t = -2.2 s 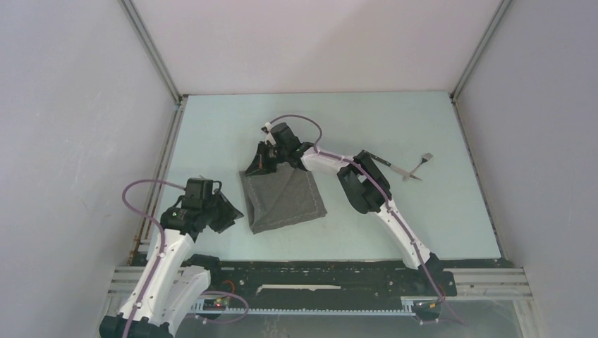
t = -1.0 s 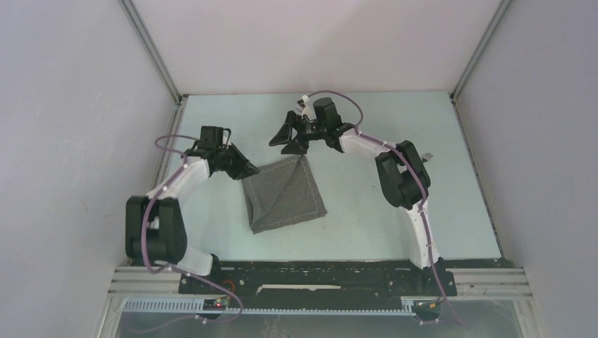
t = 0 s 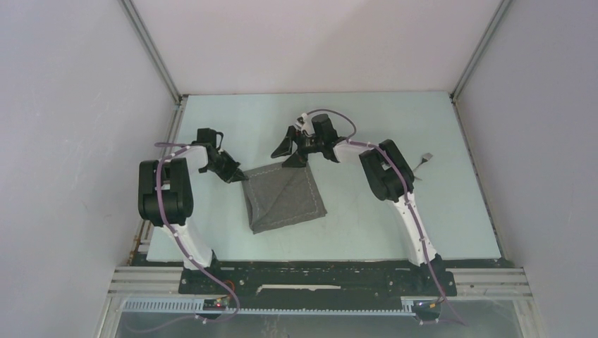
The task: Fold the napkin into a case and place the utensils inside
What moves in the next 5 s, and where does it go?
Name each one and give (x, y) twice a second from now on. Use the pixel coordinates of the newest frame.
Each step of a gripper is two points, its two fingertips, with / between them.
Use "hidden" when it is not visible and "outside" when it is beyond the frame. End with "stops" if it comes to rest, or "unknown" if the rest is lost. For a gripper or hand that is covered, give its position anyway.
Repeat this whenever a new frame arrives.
robot's left gripper: (247, 178)/(247, 178) (247, 178)/(247, 178) (248, 178)/(248, 178) (248, 178)/(248, 178) (248, 178)/(248, 178) (248, 178)/(248, 178) (248, 178)/(248, 178) (248, 178)/(248, 178) (248, 178)/(248, 178) (231, 145)/(241, 136) (201, 156)/(215, 146)
robot's right gripper: (274, 155)/(283, 164) (291, 145)/(302, 154) (248, 184)/(259, 191) (245, 191)/(255, 201) (248, 205)/(257, 213) (245, 207)/(255, 213) (244, 218)/(255, 224) (239, 227)/(250, 232) (242, 228)/(252, 232) (247, 211)/(265, 208) (246, 218)/(259, 213)

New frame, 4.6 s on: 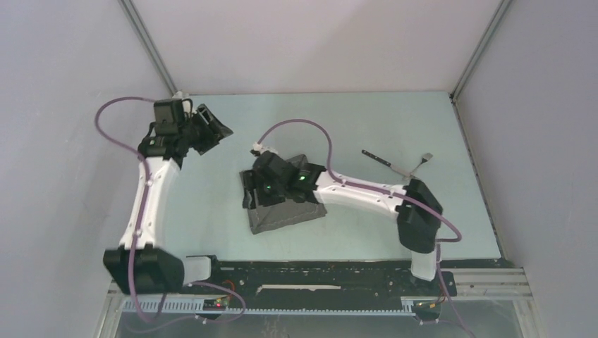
robot's left gripper: (219, 141)/(231, 131) (201, 160)/(215, 149) (202, 161)/(217, 150) (202, 161)/(217, 150) (203, 162)/(217, 151) (207, 168)/(221, 157) (227, 190)/(236, 176) (239, 197)/(246, 183) (246, 195)/(251, 183) (247, 186)/(248, 186) (209, 170)/(209, 170)
robot's right gripper: (245, 206)/(262, 202) (248, 220)/(257, 216) (246, 223)/(257, 218) (251, 229)/(262, 223) (255, 226)/(260, 223) (258, 223)/(258, 223) (260, 216)/(260, 216) (260, 216)/(260, 216) (260, 216)/(260, 216) (261, 215)/(261, 215) (218, 219)/(218, 219)

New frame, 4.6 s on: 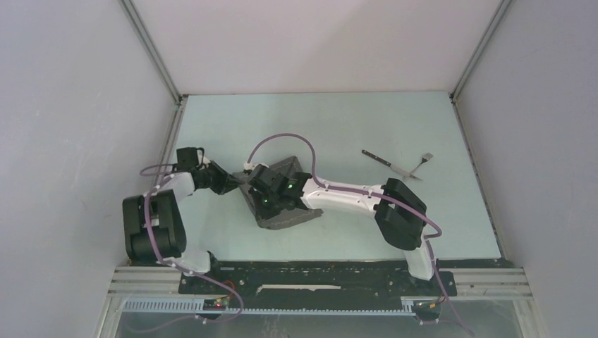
gray cloth napkin: (280, 193) (280, 188) (279, 182) (304, 181) (312, 180) stops
robot's left gripper: (243, 182)/(243, 182) (195, 160)/(195, 160) (254, 144)/(254, 144) (335, 157)/(335, 157) (324, 151)/(344, 155) (290, 164)/(307, 164) (298, 166)/(309, 165) (312, 169)/(312, 169) (341, 191)/(341, 191) (334, 208)/(347, 210) (327, 193)/(337, 193)
robot's right gripper: (259, 218)/(259, 218) (204, 221)/(204, 221) (268, 221)/(275, 221) (337, 197)/(350, 200) (360, 194)/(373, 203) (347, 173)/(356, 182) (346, 171)/(354, 179) (348, 188)/(356, 196) (350, 194)/(357, 202) (348, 200)/(355, 208) (345, 196)/(354, 206)

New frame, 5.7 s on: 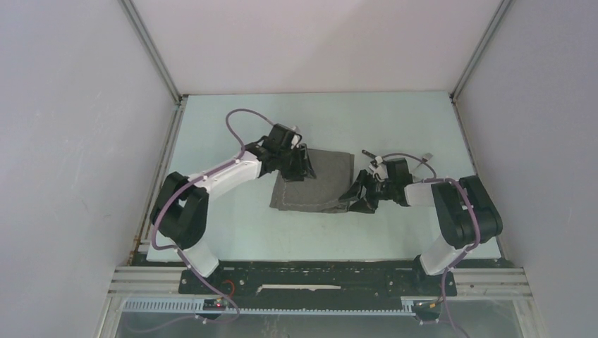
robot's left gripper: (305, 179)/(316, 176) (311, 166)/(320, 162) (341, 193)/(354, 196) (344, 201)/(354, 206) (342, 205)/(349, 208) (337, 203)/(337, 203) (340, 205)/(340, 205) (325, 210)/(337, 215) (274, 206)/(283, 204) (280, 206)/(288, 203) (283, 206)/(283, 206)
robot's right gripper: (339, 199)/(348, 208) (340, 205)/(344, 209) (357, 180)/(362, 187) (360, 185)/(364, 191) (359, 185)/(363, 191) (358, 186)/(361, 191) (354, 187)/(356, 191) (347, 196)/(351, 203) (344, 200)/(349, 205) stops

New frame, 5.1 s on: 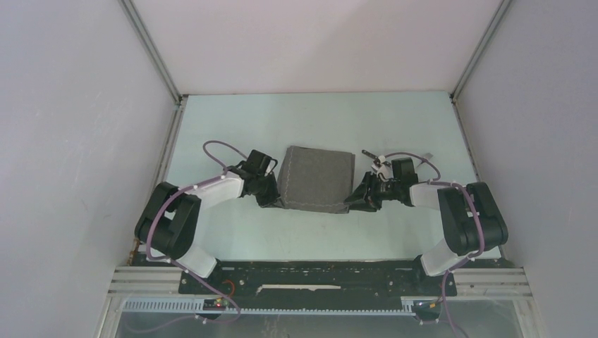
robot's left gripper: (283, 205)/(283, 205) (281, 203)/(281, 203) (277, 204)/(277, 204) (269, 204)/(275, 202) (265, 197)/(272, 195) (293, 196)/(305, 195) (334, 205)/(345, 206) (332, 201)/(343, 202) (346, 207)/(358, 209) (340, 217)/(346, 218) (342, 219)/(346, 220)
robot's right gripper: (344, 201)/(349, 206) (344, 203)/(349, 209) (342, 204)/(348, 209) (340, 206)/(347, 211) (345, 211)/(345, 211) (354, 185)/(362, 193) (358, 153)/(363, 160) (351, 155)/(357, 162) (351, 158)/(357, 164) (350, 159)/(351, 160) (354, 159)/(354, 159)

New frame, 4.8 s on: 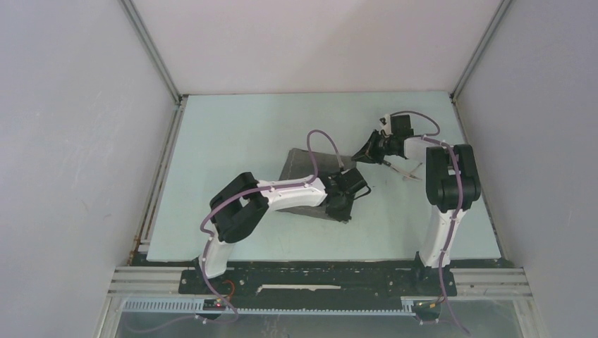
robot's left gripper: (342, 219)/(346, 220) (342, 219)/(346, 220) (331, 199)/(344, 200) (304, 162)/(305, 161) (305, 150)/(305, 149) (299, 141)/(305, 136) (303, 147)/(306, 144) (297, 155)/(300, 151) (299, 144)/(304, 139) (292, 149)/(299, 142) (278, 185)/(284, 180)
robot's right gripper: (354, 158)/(354, 158) (357, 161)/(357, 161) (357, 154)/(365, 159) (328, 194)/(337, 199) (328, 205)/(336, 211) (330, 204)/(339, 210) (333, 158)/(340, 167) (344, 154)/(350, 165) (334, 142)/(341, 153) (346, 150)/(354, 161) (320, 202)/(331, 208)

